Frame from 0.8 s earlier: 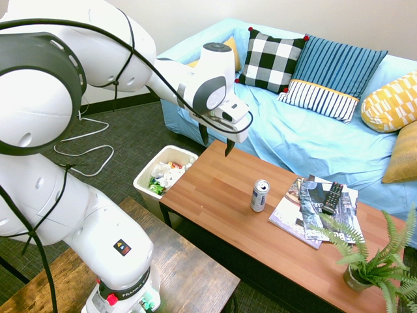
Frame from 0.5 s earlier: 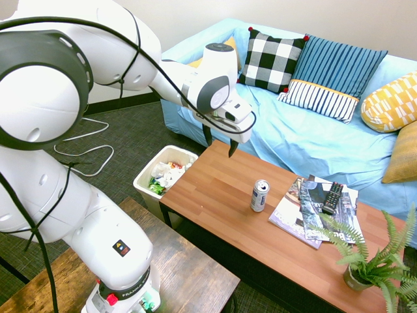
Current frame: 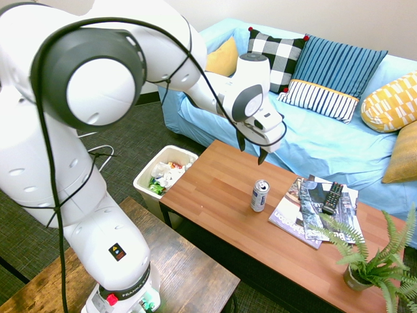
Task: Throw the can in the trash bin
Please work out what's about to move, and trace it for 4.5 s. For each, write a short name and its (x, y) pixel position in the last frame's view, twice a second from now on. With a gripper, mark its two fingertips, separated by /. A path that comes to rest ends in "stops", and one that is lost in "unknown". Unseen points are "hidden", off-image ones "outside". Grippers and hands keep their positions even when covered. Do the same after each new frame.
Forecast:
silver and blue drink can: (260, 196) (260, 196) (260, 196) (260, 196) (260, 196) (260, 192) (251, 179) (198, 142) (170, 149) (161, 154)
gripper: (258, 160)/(242, 148) (267, 177)/(254, 164) (267, 189)/(255, 176) (265, 197)/(254, 184) (265, 199)/(254, 185) (265, 197)/(257, 187) (258, 179)/(253, 173) (199, 137)/(193, 134) (169, 145)/(162, 143) (164, 151)/(158, 150)

